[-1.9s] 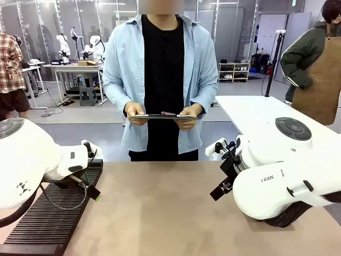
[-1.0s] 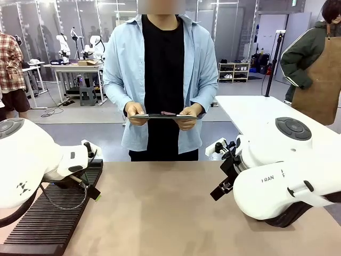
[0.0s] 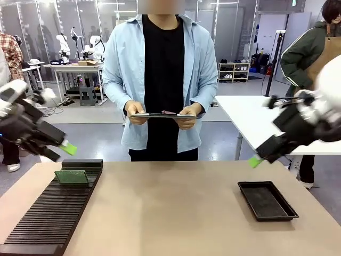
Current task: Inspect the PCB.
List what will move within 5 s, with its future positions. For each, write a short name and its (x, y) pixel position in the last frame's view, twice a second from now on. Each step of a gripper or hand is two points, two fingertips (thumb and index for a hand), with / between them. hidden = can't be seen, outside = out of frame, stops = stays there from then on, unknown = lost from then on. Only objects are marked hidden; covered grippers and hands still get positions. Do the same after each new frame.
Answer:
left gripper: (75, 151)/(58, 159) outside outside outside outside (27, 150)/(6, 155) (35, 157)/(19, 157) (38, 164)/(28, 159) (46, 168)/(42, 158) (55, 174)/(57, 163) (56, 180)/(61, 168)
right gripper: (250, 164)/(263, 162) (314, 161)/(319, 164) outside outside outside outside outside outside outside outside outside

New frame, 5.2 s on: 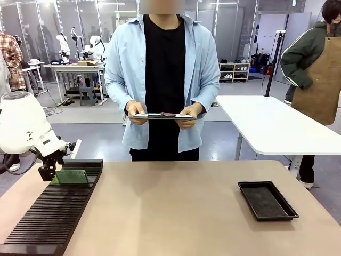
green circuit board: (71, 177) (71, 177) (71, 176) (71, 173) (73, 161) (84, 156) (95, 152) (102, 151) stops
clipboard with paper: (164, 116) (164, 116) (165, 117) (164, 116) (164, 116) (165, 117) (165, 118) (165, 119) (166, 120) (169, 121) (173, 121)
pink pen: (168, 114) (169, 114) (170, 114) (169, 114) (169, 114) (170, 115) (170, 117) (170, 118) (171, 120) (175, 121) (178, 121)
left gripper: (56, 182)/(63, 171) (58, 184)/(65, 173) (61, 181)/(63, 176) (61, 176)/(62, 174) (62, 164)/(63, 162) (76, 161)/(75, 161) (89, 159)/(88, 161) (98, 158)/(96, 161) stops
hand on the left: (143, 114)/(147, 120) (145, 114)/(148, 120) (145, 113)/(149, 120) (144, 113)/(148, 119) (144, 113)/(148, 120) (144, 114)/(147, 121) (144, 114)/(146, 122) (144, 115)/(145, 123) (146, 115)/(146, 123) (151, 115)/(148, 122) (145, 112)/(147, 121)
hand on the right: (181, 114)/(175, 121) (181, 114)/(176, 121) (182, 114)/(177, 121) (181, 114)/(176, 121) (181, 114)/(176, 121) (181, 114)/(177, 122) (181, 114)/(178, 124) (181, 115)/(178, 125) (184, 116)/(182, 125) (189, 116)/(186, 126) (191, 117)/(190, 126)

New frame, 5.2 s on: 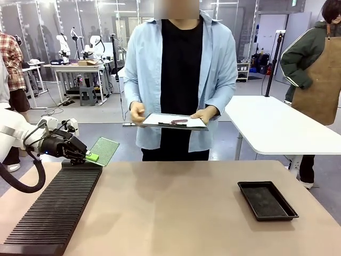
green circuit board: (102, 151) (102, 151) (102, 151) (104, 150) (113, 138) (134, 115) (155, 92) (176, 94) (182, 97) (186, 95) (187, 92)
clipboard with paper: (175, 121) (178, 122) (180, 122) (180, 124) (180, 126) (180, 126) (180, 125) (182, 121) stops
pink pen: (180, 121) (185, 123) (188, 123) (187, 124) (187, 126) (186, 126) (185, 125) (187, 120) stops
left gripper: (97, 158)/(96, 161) (97, 158)/(96, 161) (97, 158)/(96, 161) (98, 157)/(96, 162) (97, 155)/(97, 163) (96, 152)/(95, 165) (94, 149)/(94, 166) (94, 149)/(94, 166) (87, 145)/(85, 161) (41, 128)/(36, 146) outside
hand on the left: (143, 110)/(147, 121) (117, 127)/(126, 133) (103, 139)/(112, 140) (104, 140)/(112, 138) (113, 130)/(119, 129) (130, 108)/(135, 111) (148, 86)/(151, 93) (167, 91)/(170, 96) (170, 92)/(177, 98) (173, 92)/(179, 93) (174, 92)/(178, 89)

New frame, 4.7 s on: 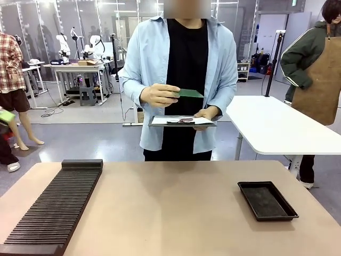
green circuit board: (188, 93) (187, 92) (190, 91) (200, 93) (204, 102) (200, 117) (199, 126) (203, 126) (206, 123) (211, 121) (213, 119)
clipboard with paper: (182, 121) (183, 121) (185, 122) (190, 123) (193, 127) (190, 132) (189, 133) (192, 132) (194, 131) (197, 130) (200, 130)
pink pen: (186, 120) (188, 119) (190, 121) (195, 123) (198, 127) (197, 131) (195, 132) (197, 131) (199, 130) (202, 128) (204, 127)
right gripper: outside outside outside outside outside outside outside (312, 142)/(324, 171) (275, 98)/(285, 134) (252, 93)/(257, 132) (232, 98)/(236, 137)
hand on the left: (175, 92)/(180, 90) (174, 92)/(177, 89) (177, 90)/(183, 92) (186, 90)/(191, 95) (192, 100)/(194, 106) (193, 114)/(191, 121) (194, 121)/(190, 130) (196, 120)/(192, 130) (199, 118)/(195, 127) (203, 117)/(199, 125) (205, 116)/(203, 123)
hand on the right: (194, 116)/(193, 127) (196, 115)/(193, 127) (198, 116)/(197, 128) (202, 118)/(201, 129) (204, 121)/(204, 130) (201, 124)/(204, 131) (202, 123)/(204, 132) (208, 122)/(208, 131) (212, 119)/(211, 130) (215, 119)/(214, 129) (217, 118)/(215, 129)

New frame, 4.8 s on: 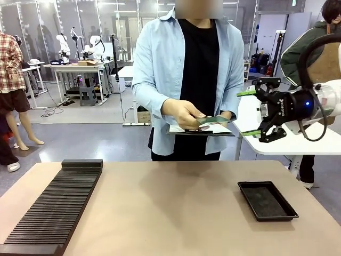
clipboard with paper: (199, 130) (200, 130) (200, 130) (198, 129) (197, 129) (197, 129) (197, 130) (197, 131) (196, 131) (194, 132) (192, 131)
pink pen: (204, 127) (205, 127) (204, 128) (203, 127) (201, 127) (201, 127) (201, 128) (201, 130) (201, 130) (199, 131) (196, 130)
right gripper: (237, 95)/(241, 134) (224, 102)/(229, 140) (217, 105)/(221, 142) (214, 106)/(218, 141) (211, 110)/(215, 138) (209, 117)/(211, 128) (210, 119)/(211, 127) (210, 122)/(211, 126) stops
hand on the left: (205, 116)/(202, 123) (206, 116)/(203, 123) (206, 116)/(204, 123) (205, 116)/(204, 123) (205, 115)/(205, 122) (205, 116)/(205, 122) (205, 118)/(205, 124) (205, 120)/(205, 126) (205, 121)/(205, 127) (205, 120)/(204, 127) (197, 113)/(200, 132)
hand on the right: (217, 118)/(215, 129) (217, 118)/(216, 129) (217, 119)/(215, 129) (215, 118)/(214, 128) (214, 118)/(213, 127) (213, 118)/(213, 127) (212, 119)/(212, 128) (211, 119)/(212, 129) (209, 119)/(210, 130) (207, 119)/(208, 130) (202, 120)/(204, 130)

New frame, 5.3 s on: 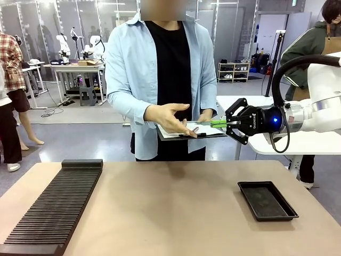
green circuit board: (213, 123) (213, 123) (214, 124) (227, 129) (262, 153) (272, 176) (261, 181) (257, 188) (258, 197) (264, 201) (265, 203)
clipboard with paper: (190, 131) (190, 132) (181, 133) (178, 130) (175, 126) (168, 120) (162, 117) (163, 116) (165, 116) (170, 115) (178, 116)
pink pen: (194, 130) (194, 131) (184, 133) (174, 125) (164, 104) (161, 97) (160, 97) (164, 100) (162, 100) (167, 101) (184, 100)
right gripper: (210, 123)/(211, 126) (210, 123)/(211, 126) (212, 124)/(213, 127) (226, 132)/(228, 135) (261, 160)/(264, 163) (273, 186)/(276, 187) (262, 191)/(265, 193) (258, 199)/(262, 199) (257, 202)/(265, 203) (256, 199)/(277, 202) (257, 193)/(286, 196)
hand on the left: (190, 106)/(197, 137) (186, 116)/(189, 131) (179, 131)/(187, 131) (172, 125)/(170, 127) (165, 101)/(170, 104) (162, 87)/(167, 98) (155, 82)/(167, 101) (165, 95)/(170, 105) (164, 98)/(167, 106) (168, 99)/(172, 106) (186, 100)/(190, 107)
hand on the right: (199, 121)/(201, 130) (198, 122)/(201, 130) (195, 124)/(198, 132) (197, 124)/(199, 132) (197, 121)/(197, 131) (188, 116)/(189, 127) (179, 113)/(180, 123) (178, 112)/(179, 120) (180, 112)/(180, 119) (185, 112)/(183, 118) (192, 113)/(188, 118)

